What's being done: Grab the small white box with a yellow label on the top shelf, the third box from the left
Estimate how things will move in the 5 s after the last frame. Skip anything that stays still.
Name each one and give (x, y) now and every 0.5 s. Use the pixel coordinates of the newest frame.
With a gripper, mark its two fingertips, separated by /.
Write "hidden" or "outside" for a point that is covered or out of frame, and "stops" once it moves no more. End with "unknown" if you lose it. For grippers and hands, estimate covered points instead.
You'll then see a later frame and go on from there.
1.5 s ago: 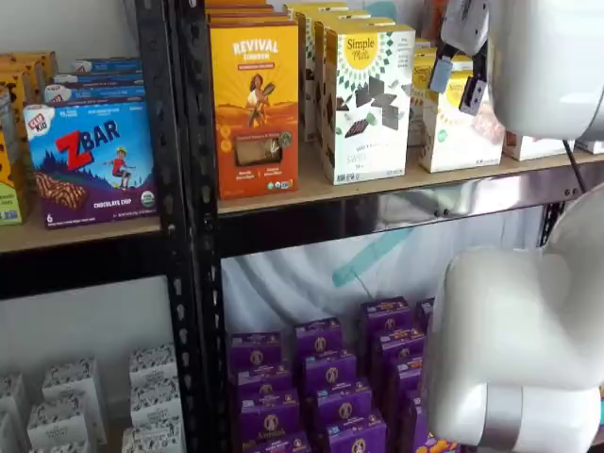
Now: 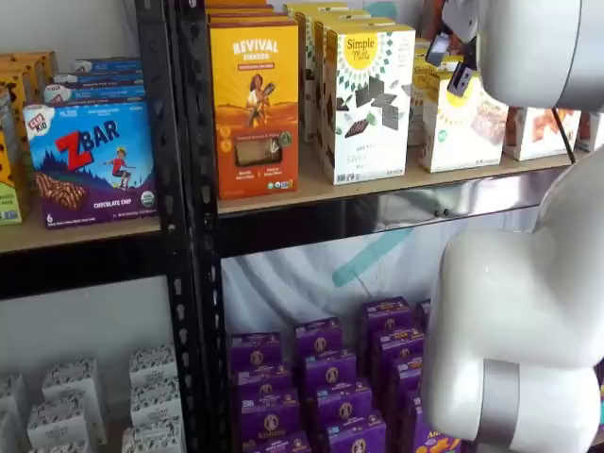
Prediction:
robot gripper: (432, 64)/(455, 94) (436, 70)/(460, 97) (440, 75)/(466, 100) (442, 79)/(468, 103) (442, 80)/(468, 106) (442, 81)/(467, 106) (442, 82)/(467, 107) (442, 83)/(467, 109) (441, 82)/(467, 108) (440, 83)/(462, 109) (441, 85)/(461, 108)

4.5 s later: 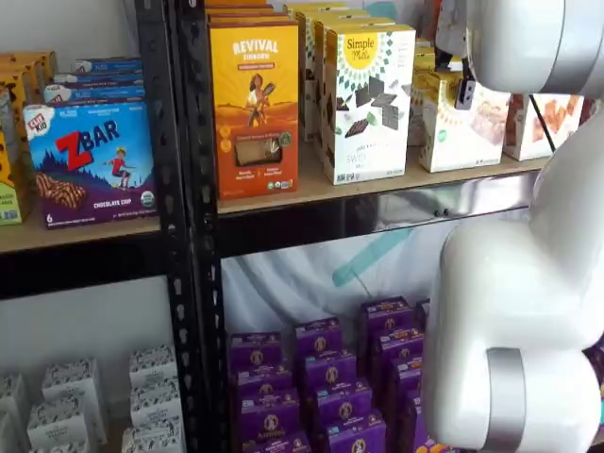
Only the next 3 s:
small white box with yellow label: (462, 122) (462, 122) (462, 122) (463, 121) (468, 121) (474, 121) (478, 121)
robot gripper: (440, 83)/(462, 109) (441, 85)/(461, 108) (444, 88)/(459, 109) (445, 91)/(459, 109) (450, 94)/(460, 108) (457, 94)/(466, 107) (462, 93)/(472, 106)

